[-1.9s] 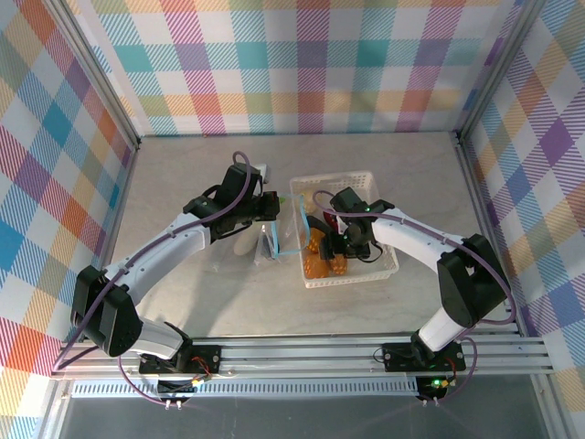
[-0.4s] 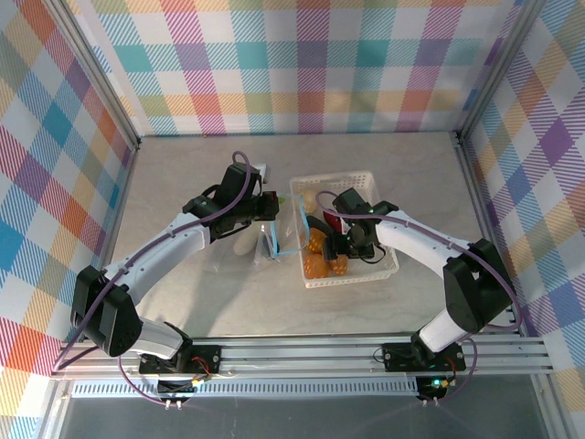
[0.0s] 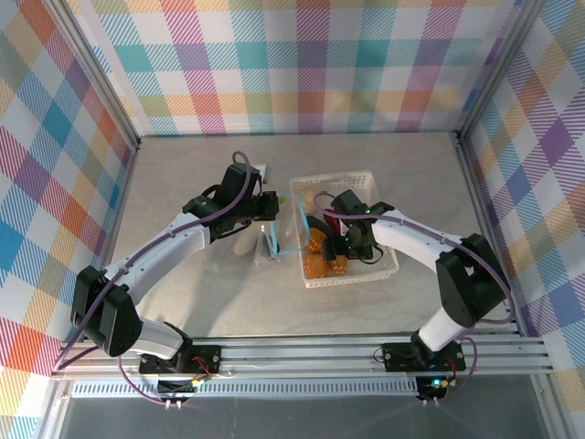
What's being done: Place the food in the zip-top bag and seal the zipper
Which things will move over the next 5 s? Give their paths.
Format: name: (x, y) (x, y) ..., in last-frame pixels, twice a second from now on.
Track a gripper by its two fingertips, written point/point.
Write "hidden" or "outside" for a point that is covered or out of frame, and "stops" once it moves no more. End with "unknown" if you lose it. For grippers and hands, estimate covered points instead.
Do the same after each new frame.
orange toy carrot: (337, 258) (341, 257) (345, 251) (338, 232) (322, 230) (306, 230) (296, 231) (289, 233) (282, 235) stops
robot's right gripper: (329, 257)/(353, 256) (330, 258)/(351, 257) (336, 249)/(351, 248) (332, 226)/(345, 227) (316, 224)/(328, 224) (297, 226)/(309, 225) (285, 229)/(297, 229) (277, 228)/(294, 228) (283, 227)/(303, 226) (321, 236)/(344, 230) (314, 264)/(338, 261)

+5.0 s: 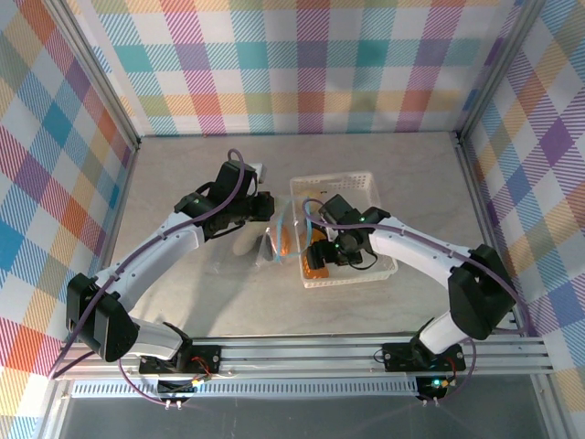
round orange toy fruit: (314, 266) (314, 266) (314, 266) (314, 266) (315, 266) (316, 267) (318, 267) (323, 266) (333, 264) (342, 262) (347, 254)
robot's left gripper: (268, 205)/(270, 205) (266, 205)/(272, 205) (274, 210)/(287, 214) (272, 216)/(286, 220) (276, 215)/(281, 216) (276, 213)/(276, 213) stops
robot's right gripper: (313, 264)/(338, 261) (309, 268)/(333, 265) (309, 268)/(333, 265) (309, 268)/(333, 265) (309, 268)/(333, 265) (310, 268)/(332, 265) (307, 270)/(329, 267) (311, 276)/(333, 273) (323, 267)/(347, 265) (330, 262)/(355, 261) (336, 257)/(354, 256)

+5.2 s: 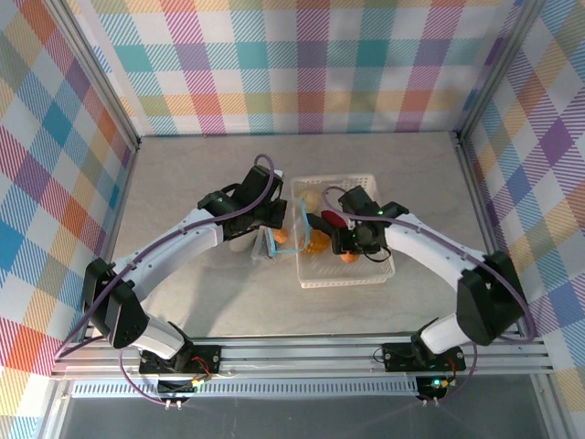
round orange toy fruit: (349, 251) (323, 230) (296, 232) (285, 238) (280, 244) stops
yellow-orange toy food: (315, 241) (315, 241) (315, 241) (315, 241) (315, 241) (315, 241) (315, 241) (321, 247) (330, 257) stops
robot's right gripper: (338, 248)/(356, 247) (312, 226)/(328, 226) (285, 230)/(300, 230) (276, 232)/(295, 233) (283, 229)/(305, 228) (327, 221)/(345, 220) (321, 234)/(343, 235) (307, 228)/(330, 230) (321, 246)/(344, 246) (324, 239)/(351, 238) (330, 263)/(359, 264)

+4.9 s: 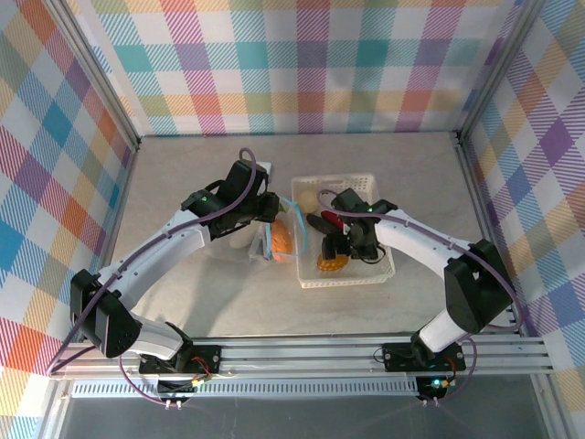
yellow-orange toy food: (333, 260) (335, 259) (338, 259) (339, 256) (332, 243) (321, 234) (290, 239) (283, 238) (288, 241) stops
robot's right gripper: (329, 256)/(357, 256) (324, 263)/(353, 267) (320, 261)/(348, 266) (325, 260)/(353, 263) (330, 254)/(356, 255) (307, 235)/(331, 231) (276, 243)/(297, 231) (272, 242)/(295, 229) (271, 241)/(297, 226) (306, 218)/(321, 212) (299, 231)/(314, 227)

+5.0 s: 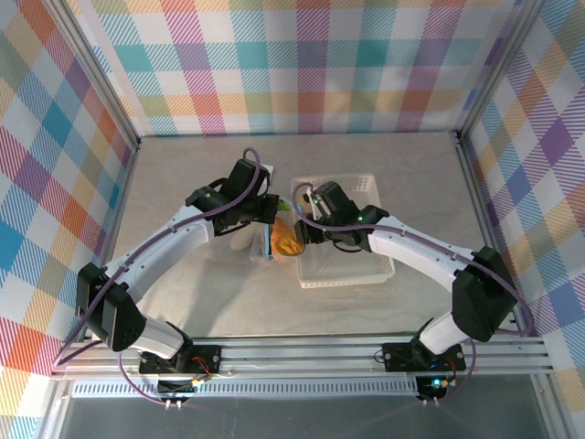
clear zip-top bag with blue zipper: (255, 229) (255, 229) (253, 229) (262, 206) (259, 225) (262, 230) stops
orange toy carrot: (277, 232) (277, 232) (274, 230) (269, 212) (243, 231) stops
round orange toy fruit: (282, 248) (282, 248) (278, 246) (272, 229) (251, 239) stops
yellow-orange toy food: (290, 243) (289, 244) (285, 242) (263, 223) (264, 240) (268, 245) stops
white toy radish: (248, 230) (248, 230) (246, 230) hidden (226, 249) (230, 247) stops
dark round toy fruit: (267, 245) (267, 245) (264, 244) hidden (246, 262) (251, 262) stops
robot's left gripper: (271, 207)/(271, 207) (271, 207)/(271, 207) (266, 207)/(266, 207) (244, 192)/(244, 192) (250, 195)/(250, 195) (264, 204)/(265, 204) (269, 203)/(270, 203) stops
robot's right gripper: (299, 231)/(314, 227) (297, 229)/(308, 227) (297, 223)/(297, 223) (273, 178)/(274, 177) (292, 194)/(292, 194) (310, 209)/(329, 206) (328, 215)/(351, 213) (332, 215)/(352, 215) (327, 219)/(345, 220) (331, 229)/(343, 229) (341, 213)/(349, 213)

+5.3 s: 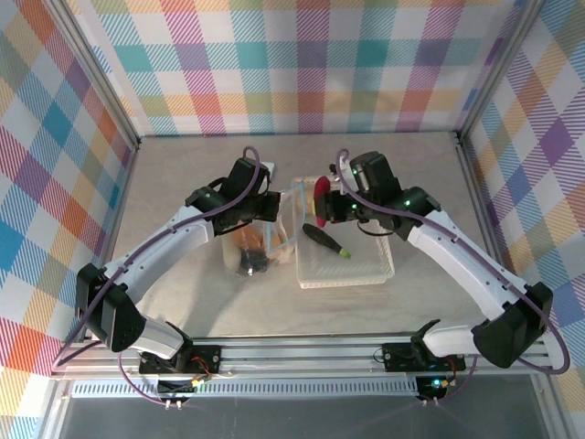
red toy sweet potato: (322, 201) (294, 215) (288, 223) (285, 229) (282, 232) stops
dark toy eggplant with green stem: (324, 239) (324, 240) (324, 241) (324, 241) (325, 241) (327, 237) (332, 229) (332, 222) (317, 220) (301, 219) (290, 216)
robot's right gripper: (317, 206)/(324, 205) (288, 219)/(294, 219) (279, 224)/(294, 225) (307, 204)/(325, 202) (335, 245)/(356, 241) (323, 251)/(344, 246) (327, 246)/(337, 243) (334, 225)/(343, 223) (313, 236)/(320, 235) (300, 230)/(307, 231) (287, 218)/(298, 219)

